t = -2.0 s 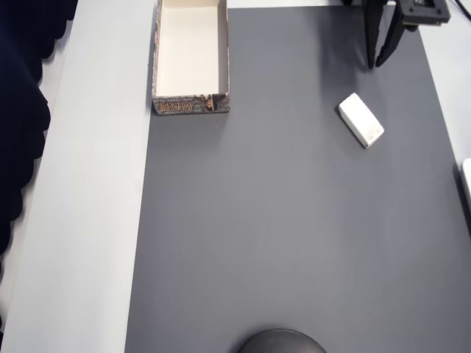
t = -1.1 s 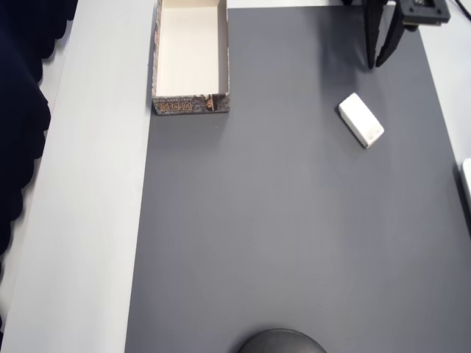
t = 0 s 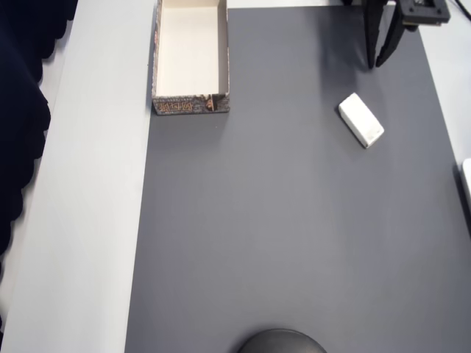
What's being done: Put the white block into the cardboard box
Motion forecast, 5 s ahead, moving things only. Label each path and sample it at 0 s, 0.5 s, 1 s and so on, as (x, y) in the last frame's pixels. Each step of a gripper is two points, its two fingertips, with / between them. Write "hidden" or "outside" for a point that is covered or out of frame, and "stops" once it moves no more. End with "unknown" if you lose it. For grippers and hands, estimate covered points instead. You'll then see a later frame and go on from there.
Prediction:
black robot gripper: (371, 68)/(378, 66) (371, 68)/(378, 66) (371, 68)/(378, 66) (371, 68)/(378, 66) (371, 68)/(378, 66) (371, 68)/(378, 66) (371, 68)/(378, 67) (371, 67)/(378, 66) (371, 63)/(378, 61) (371, 67)/(379, 66) (366, 86)/(374, 84)

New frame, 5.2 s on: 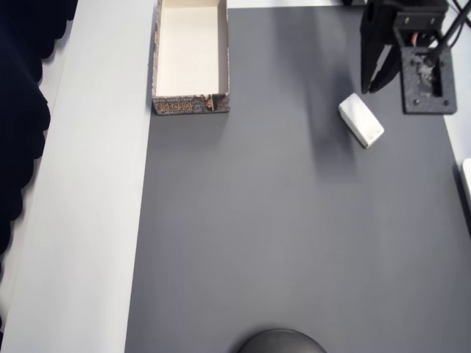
black robot gripper: (364, 93)/(372, 92) (357, 107)/(364, 105) (357, 104)/(364, 101) (356, 103)/(362, 99) (354, 107)/(364, 98) (351, 113)/(371, 94) (348, 119)/(378, 89) (346, 129)/(375, 98) (346, 134)/(374, 104) (347, 136)/(376, 108) (347, 138)/(375, 111)

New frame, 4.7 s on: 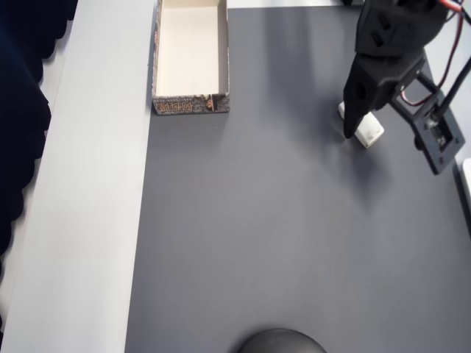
white block: (361, 120) (361, 120) (360, 120) (359, 120) (358, 120) (360, 109) (348, 80) (303, 51) (243, 26) (202, 12) (197, 32)
black robot gripper: (347, 138)/(376, 110) (347, 138)/(375, 113) (349, 136)/(373, 114) (351, 134)/(371, 115) (352, 132)/(369, 115) (352, 121)/(372, 104) (337, 91)/(360, 77) (289, 58)/(315, 50) (229, 30)/(255, 27) (188, 15)/(214, 13) (184, 36)/(210, 33)

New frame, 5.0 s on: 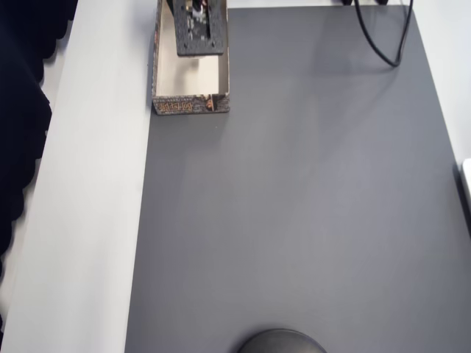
white block: (197, 32) (192, 48) (191, 55) stops
black robot gripper: (184, 36)/(210, 33) (180, 51)/(205, 48) (179, 57)/(205, 53) (177, 50)/(213, 46) (181, 13)/(218, 17) (268, 16)/(292, 19) (355, 21)/(368, 20) (399, 24)/(407, 22) (392, 52)/(399, 49) (383, 71)/(390, 68) (379, 74)/(386, 72)

